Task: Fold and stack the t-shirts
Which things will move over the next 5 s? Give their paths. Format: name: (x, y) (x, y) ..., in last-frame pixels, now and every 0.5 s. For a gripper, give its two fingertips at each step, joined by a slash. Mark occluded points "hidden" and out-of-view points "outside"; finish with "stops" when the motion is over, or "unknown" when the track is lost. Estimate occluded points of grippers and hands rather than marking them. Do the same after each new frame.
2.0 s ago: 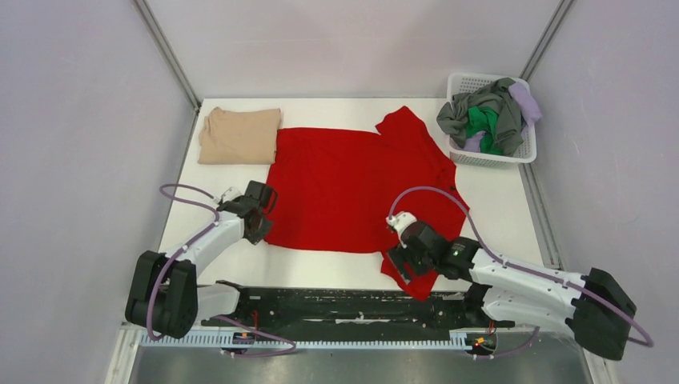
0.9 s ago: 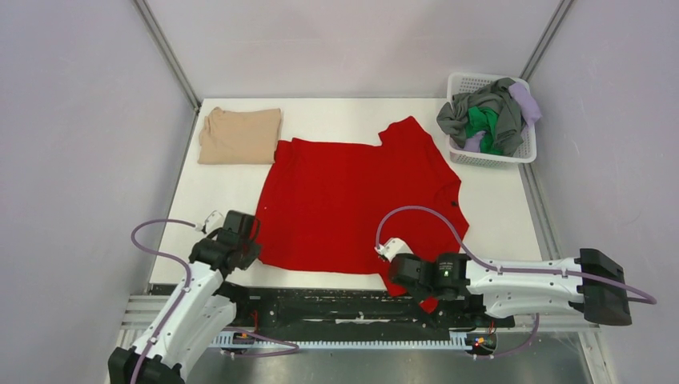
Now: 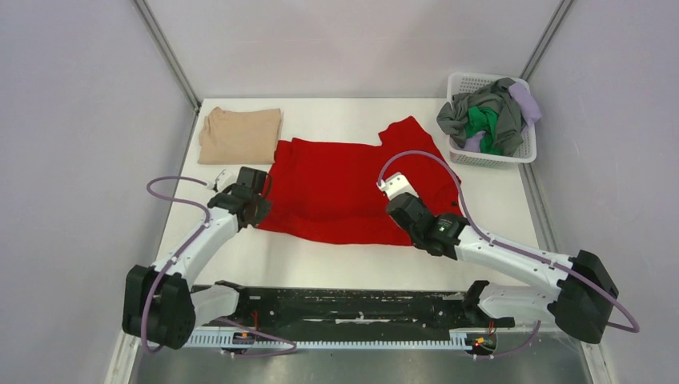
red t-shirt: (364, 188) (363, 185) (363, 185) (363, 185) (362, 193) (361, 208) (361, 218) stops
robot's left gripper: (263, 212)/(263, 212) (260, 208)/(273, 192) (253, 189)/(270, 165) (273, 207)/(292, 187) (272, 218)/(290, 199) (270, 246)/(287, 225) (266, 251)/(284, 229) (260, 256)/(278, 234) (252, 217)/(273, 196) (255, 181)/(277, 167) (259, 186)/(276, 176)
robot's right gripper: (415, 212)/(415, 212) (412, 189)/(414, 187) (411, 168)/(440, 157) (398, 215)/(426, 207) (406, 228)/(434, 223) (410, 239)/(437, 236) (408, 245)/(435, 245) (409, 252)/(436, 254) (402, 219)/(430, 217) (399, 207)/(428, 205) (401, 208)/(430, 204)

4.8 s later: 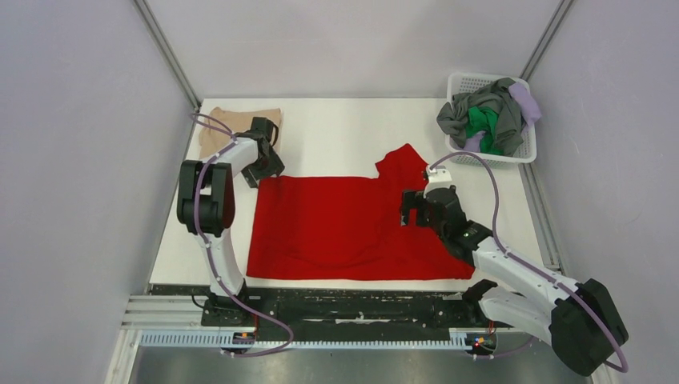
red t-shirt: (361, 223) (361, 223) (361, 223) (361, 223) (361, 223) (361, 224) (362, 225) (362, 229) (361, 235) (360, 242) (360, 245)
robot's left gripper: (258, 186)/(276, 175) (261, 185)/(272, 178) (266, 182)/(266, 182) (266, 183)/(266, 183) (267, 181)/(267, 181) (268, 182)/(268, 182) (268, 182)/(268, 182) (264, 190)/(264, 190) (261, 207)/(261, 207) (260, 219)/(260, 219) (236, 248)/(257, 226)
robot's right gripper: (401, 208)/(430, 205) (402, 207)/(431, 203) (398, 178)/(428, 175) (386, 136)/(411, 132) (397, 144)/(416, 142) (400, 154)/(415, 154) (411, 156)/(411, 156) (423, 174)/(423, 174) (432, 201)/(432, 201) (436, 223)/(436, 223) (423, 262)/(441, 259)

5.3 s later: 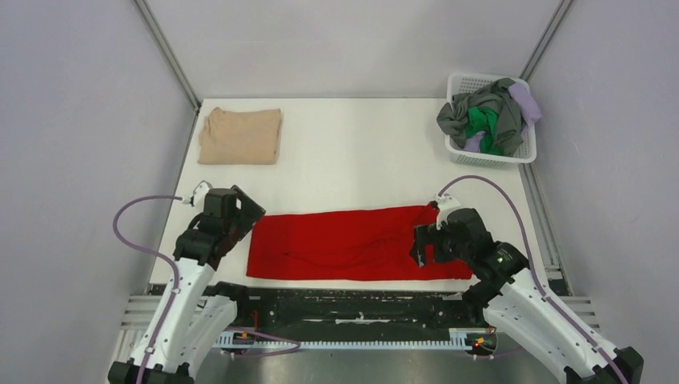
red t-shirt: (360, 245) (360, 245) (360, 245) (360, 245) (353, 230) (349, 210) (351, 203) (353, 196) stops
robot's left gripper: (240, 231)/(261, 209) (273, 236)/(295, 219) (267, 239)/(290, 223) (268, 236)/(291, 220) (282, 244)/(307, 232) (300, 243)/(325, 235) (352, 245)/(377, 244) (344, 253)/(371, 255) (297, 251)/(326, 250) (295, 270)/(321, 267) (306, 268)/(322, 265)
robot's right gripper: (410, 253)/(436, 244) (396, 235)/(423, 231) (392, 263)/(412, 249) (401, 268)/(422, 254) (393, 229)/(419, 225) (364, 163)/(387, 159) (337, 132)/(356, 129) (337, 119)/(357, 114) (369, 179)/(392, 167) (381, 265)/(399, 254) (373, 277)/(387, 267)

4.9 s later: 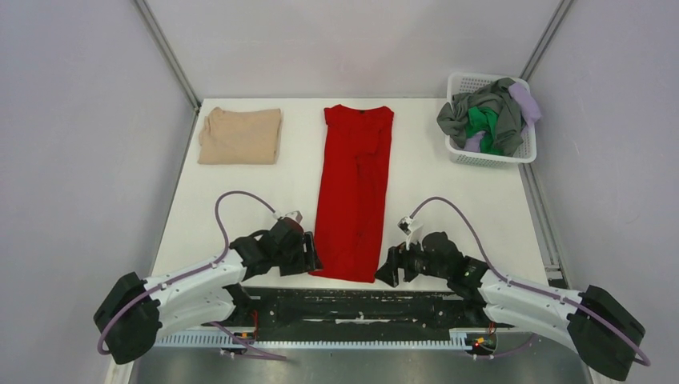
red t-shirt: (353, 193) (353, 193) (353, 194) (354, 201) (355, 182) (355, 171) stops
robot's left gripper: (304, 270)/(322, 266) (315, 269)/(316, 268) (318, 270)/(318, 270) (319, 274)/(319, 274) (333, 226)/(333, 226) (334, 182)/(334, 182) (335, 166)/(336, 165) (319, 164)/(342, 155) (309, 185)/(333, 177) (314, 215)/(335, 208) (330, 213)/(330, 213)
robot's right gripper: (374, 276)/(389, 265) (366, 282)/(380, 271) (369, 278)/(372, 276) (374, 286)/(374, 286) (377, 234)/(377, 234) (382, 186)/(382, 186) (384, 172)/(384, 172) (377, 164)/(403, 158) (377, 192)/(401, 184) (371, 222)/(394, 211) (372, 222)/(394, 211)

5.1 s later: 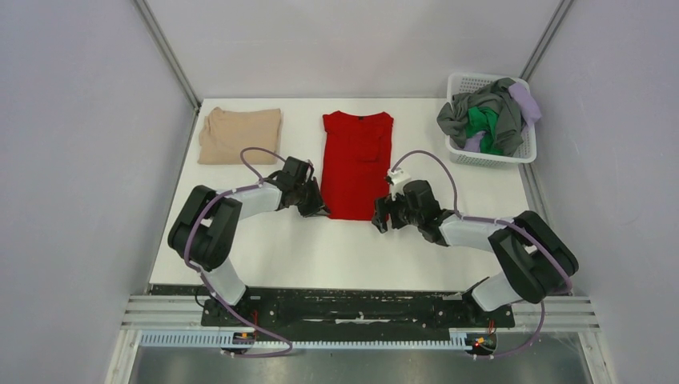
red t-shirt: (355, 167) (355, 174) (349, 198) (342, 215) (342, 212) (342, 209) stops
robot's left gripper: (330, 213)/(330, 213) (328, 215)/(328, 215) (316, 231)/(316, 231) (304, 231)/(304, 231) (308, 203)/(308, 203) (315, 188)/(315, 188) (302, 185)/(327, 176) (320, 180)/(343, 172) (324, 184)/(347, 175) (312, 182)/(337, 173) (298, 200)/(324, 194)
robot's right gripper: (372, 220)/(392, 211) (378, 217)/(378, 217) (369, 256)/(369, 256) (366, 253)/(366, 252) (369, 217)/(370, 217) (371, 203)/(371, 203) (363, 194)/(381, 189) (358, 196)/(369, 187) (354, 193)/(365, 191) (369, 175)/(390, 169) (408, 200)/(436, 199)

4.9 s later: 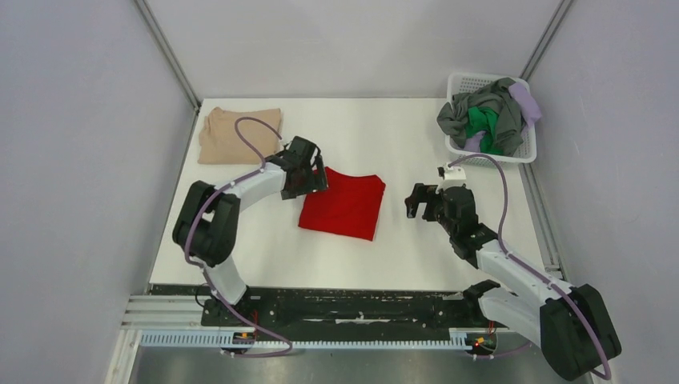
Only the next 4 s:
red t-shirt: (343, 205) (344, 205) (312, 165) (284, 134) (267, 120) (257, 122) (247, 133) stops
robot's left gripper: (297, 195)/(324, 189) (323, 194)/(324, 194) (295, 151)/(295, 151) (270, 115)/(270, 115) (261, 97)/(261, 97) (245, 97)/(245, 97) (231, 127)/(231, 127) (203, 119)/(228, 119) (228, 112)/(255, 101)
robot's right gripper: (406, 199)/(434, 198) (412, 200)/(441, 199) (422, 199)/(452, 200) (424, 205)/(454, 206) (425, 208)/(455, 209) (425, 209)/(455, 209) (430, 209)/(461, 210) (437, 212)/(468, 213) (436, 203)/(468, 205)

